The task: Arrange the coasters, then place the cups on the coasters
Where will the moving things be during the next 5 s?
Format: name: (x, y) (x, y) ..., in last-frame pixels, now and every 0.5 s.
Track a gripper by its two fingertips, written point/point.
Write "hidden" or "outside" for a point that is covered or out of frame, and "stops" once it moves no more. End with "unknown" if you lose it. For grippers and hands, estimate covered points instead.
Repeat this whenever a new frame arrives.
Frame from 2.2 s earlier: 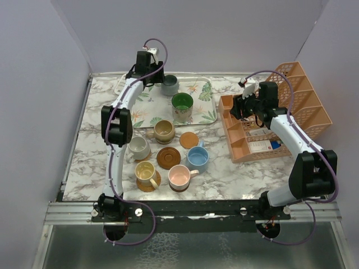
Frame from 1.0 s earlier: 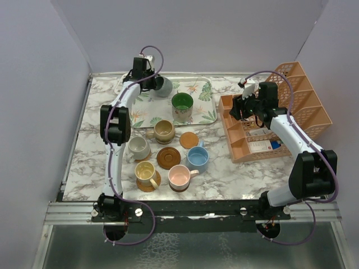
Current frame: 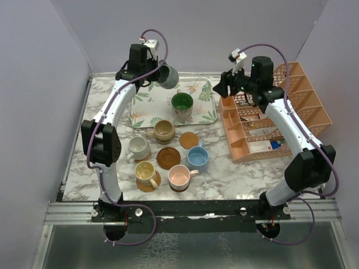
grey-blue mug: (168, 77) (186, 83) hidden hidden hidden (212, 94) (213, 97) (209, 111) (203, 124) (197, 131) (194, 134)
robot's left gripper: (157, 74)/(159, 74) (181, 80)/(183, 81) (184, 80)/(186, 80) (189, 82)/(191, 83) (193, 81)/(195, 82) (199, 86)/(202, 88) (202, 85)/(209, 90) (157, 80)/(168, 88) (139, 74)/(157, 83) (131, 74)/(150, 81) (130, 74)/(149, 80)
robot's right gripper: (213, 88)/(222, 82) (198, 80)/(206, 73) (199, 82)/(208, 77) (203, 84)/(209, 81) (207, 83)/(212, 81) (211, 91)/(215, 89) (219, 92)/(222, 91) (214, 106)/(216, 104) (204, 118)/(205, 115) (194, 122)/(194, 120) (192, 126)/(192, 124)

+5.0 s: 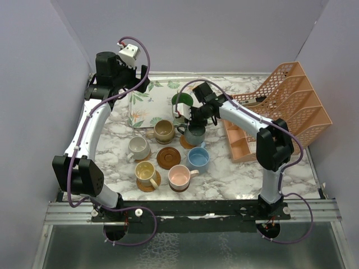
robot's right gripper: (192, 126)/(192, 124) (191, 128)/(190, 126) (189, 124)/(189, 121) (191, 125)/(191, 123) (190, 126)/(191, 124) (191, 127)/(192, 125) (190, 129)/(191, 127) (191, 129)/(191, 127) (191, 129)/(191, 127) (190, 128)/(192, 125) (190, 123)/(192, 116)

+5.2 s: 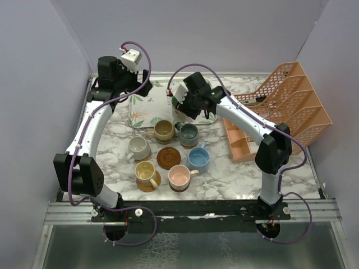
floral mug with green interior: (182, 106) (182, 106) (182, 106) (182, 106) (182, 106) (183, 105) (184, 102) (182, 94) (176, 95) (169, 117) (165, 140)
robot's left gripper: (134, 78)/(151, 85) (150, 82)/(166, 88) (166, 86)/(180, 92) (171, 89)/(179, 93) (174, 95)/(179, 98) (176, 95)/(179, 97) (177, 93)/(178, 94) (175, 84)/(176, 85) (166, 74)/(168, 75) (163, 110)/(165, 111) (158, 130)/(159, 131)
robot's right gripper: (188, 115)/(191, 108) (209, 100)/(215, 94) (217, 111)/(223, 106) (215, 110)/(221, 105) (216, 111)/(221, 106) (215, 111)/(221, 106) (215, 112)/(220, 106) (215, 111)/(220, 106) (216, 110)/(221, 105) (217, 110)/(224, 104) (217, 112)/(225, 106)

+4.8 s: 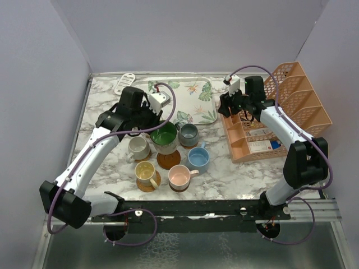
floral mug with green interior: (164, 138) (165, 144) (163, 146) (164, 147) (164, 148) (165, 151) (165, 152) stops
robot's left gripper: (159, 125)/(160, 126) (160, 131)/(161, 133) (164, 134)/(164, 136) (168, 135)/(168, 137) (169, 136)/(169, 138) (170, 138)/(170, 140) (170, 140)/(170, 142) stops

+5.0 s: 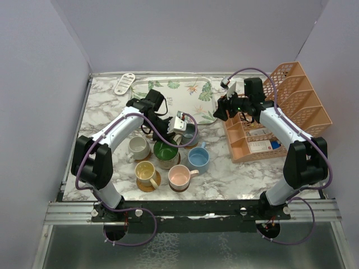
robot's left gripper: (172, 141)/(171, 143) (172, 142)/(171, 143) (171, 143)/(171, 144) (172, 138)/(171, 144) (168, 123)/(169, 135) (124, 91)/(143, 104) (97, 89)/(121, 95) (92, 97)/(116, 98) (89, 101)/(114, 102) (90, 104)/(114, 105) (91, 104)/(115, 106)
robot's right gripper: (214, 115)/(220, 108) (214, 115)/(220, 108) (214, 115)/(220, 108) (214, 115)/(220, 108) (216, 112)/(224, 104) (226, 105)/(241, 95) (234, 96)/(253, 85) (238, 98)/(260, 90) (241, 106)/(264, 96) (245, 103)/(269, 94) (246, 103)/(270, 94)

